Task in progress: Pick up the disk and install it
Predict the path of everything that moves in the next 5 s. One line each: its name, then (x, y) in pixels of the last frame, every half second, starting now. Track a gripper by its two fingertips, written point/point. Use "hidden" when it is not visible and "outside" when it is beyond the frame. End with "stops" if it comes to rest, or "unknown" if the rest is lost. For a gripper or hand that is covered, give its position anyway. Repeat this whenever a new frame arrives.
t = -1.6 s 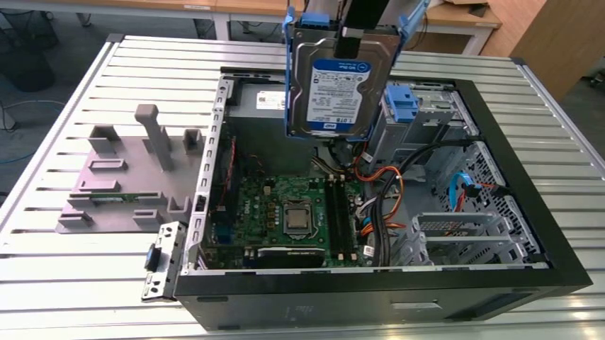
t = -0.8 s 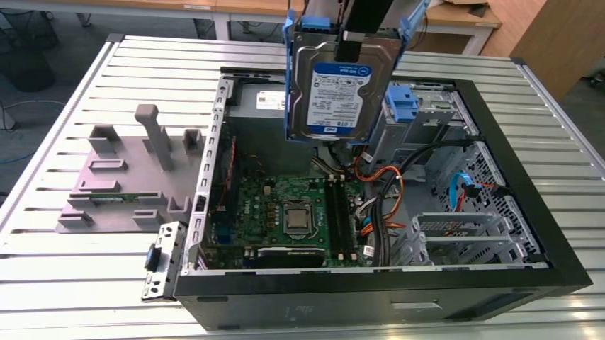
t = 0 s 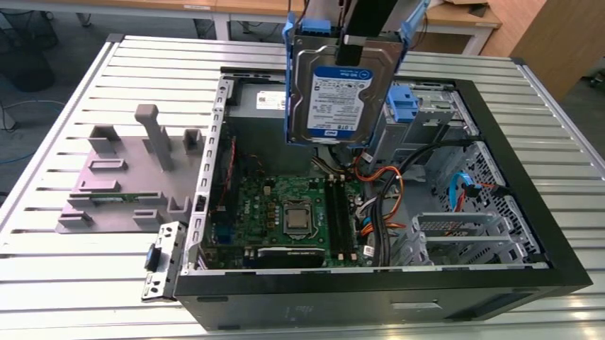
hard disk in blue caddy: (339, 91) (340, 93) (340, 95) (340, 95) (340, 97) (341, 100) (341, 103) (341, 106) (341, 108) stops
black robot gripper: (348, 64)/(347, 54) (348, 67)/(347, 56) (349, 69)/(348, 59) (349, 70)/(348, 59) (349, 72)/(348, 61) (349, 74)/(348, 64) (349, 77)/(348, 67) (349, 80)/(348, 70) (349, 82)/(348, 72) stops

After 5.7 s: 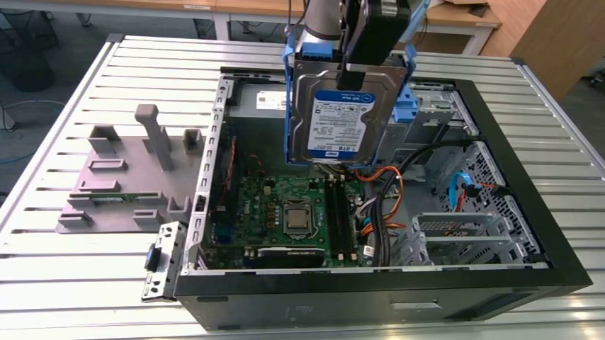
hard disk in blue caddy: (342, 113) (342, 115) (342, 117) (342, 119) (342, 121) (343, 124) (343, 128) (344, 131) stops
black robot gripper: (350, 89)/(349, 78) (350, 91)/(349, 80) (350, 93)/(349, 82) (350, 95)/(349, 84) (351, 97)/(350, 86) (351, 101)/(350, 90) (351, 105)/(350, 94) (351, 107)/(350, 97) (352, 110)/(351, 99) stops

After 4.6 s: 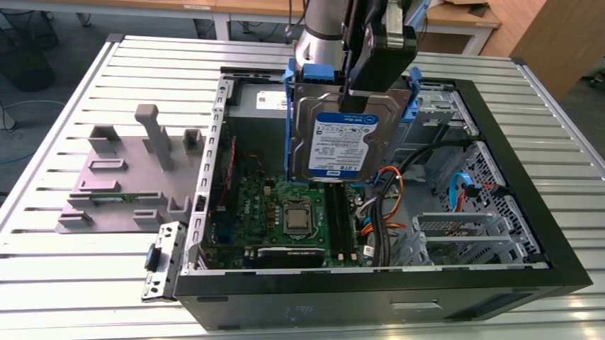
hard disk in blue caddy: (344, 133) (344, 134) (346, 136) (352, 138) (358, 141) (365, 143) (374, 146) (382, 149) (390, 152) (399, 155) (407, 159)
black robot gripper: (352, 111)/(351, 101) (352, 113)/(351, 102) (355, 114)/(354, 104) (361, 117)/(360, 106) (367, 120)/(365, 109) (376, 123)/(374, 112) (386, 126)/(384, 115) (396, 130)/(393, 118) (407, 133)/(403, 122) (417, 137)/(413, 126) (426, 142)/(422, 130)

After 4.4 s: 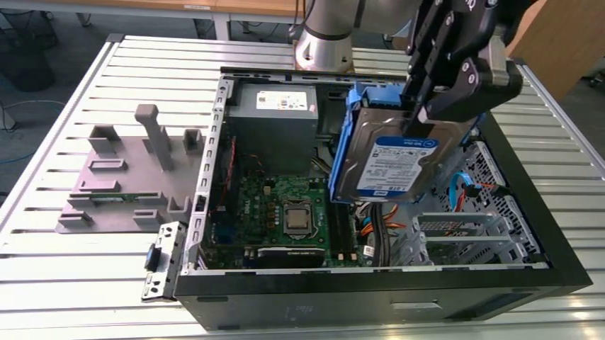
hard disk in blue caddy: (397, 154) (405, 158) (413, 162) (421, 166) (429, 170) (443, 170) (458, 170) (473, 171) (487, 172) (500, 171) (505, 171)
black robot gripper: (415, 136)/(411, 125) (424, 141)/(420, 129) (433, 146)/(430, 134) (443, 151)/(439, 139) (452, 156)/(448, 144) (469, 157)/(464, 144) (486, 157)/(481, 145) (503, 158)/(498, 146) (520, 159)/(514, 146) (534, 159)/(528, 147) (541, 161)/(535, 148)

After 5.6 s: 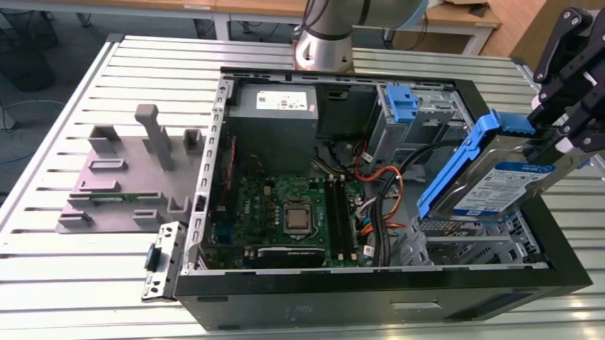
hard disk in blue caddy: (505, 174) (505, 174) (505, 175) (507, 176) (509, 179) (510, 183) stops
black robot gripper: (541, 163)/(534, 151) (541, 163)/(534, 151) (541, 165)/(534, 152) (543, 165)/(536, 153) (546, 169)/(539, 157) (547, 173)/(541, 160) stops

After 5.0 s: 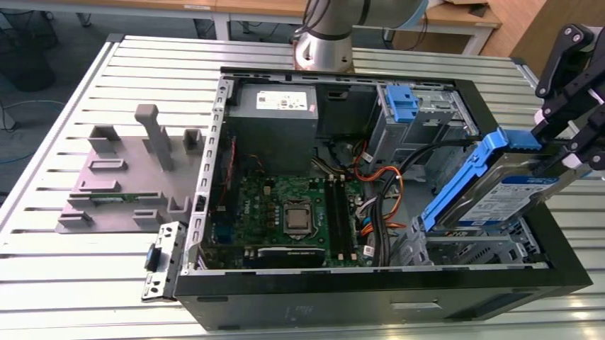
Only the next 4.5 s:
hard disk in blue caddy: (510, 187) (509, 187) (507, 189) (506, 190) (504, 192) (502, 193) (501, 195) (499, 196) (497, 198) (495, 201)
black robot gripper: (545, 177)/(539, 164) (544, 178)/(537, 165) (542, 180)/(535, 167) (540, 181)/(533, 169) (538, 183)/(531, 171) (536, 185)/(530, 173) (534, 187)/(528, 174) (533, 189)/(527, 176) (530, 191)/(524, 178) (526, 193)/(521, 181)

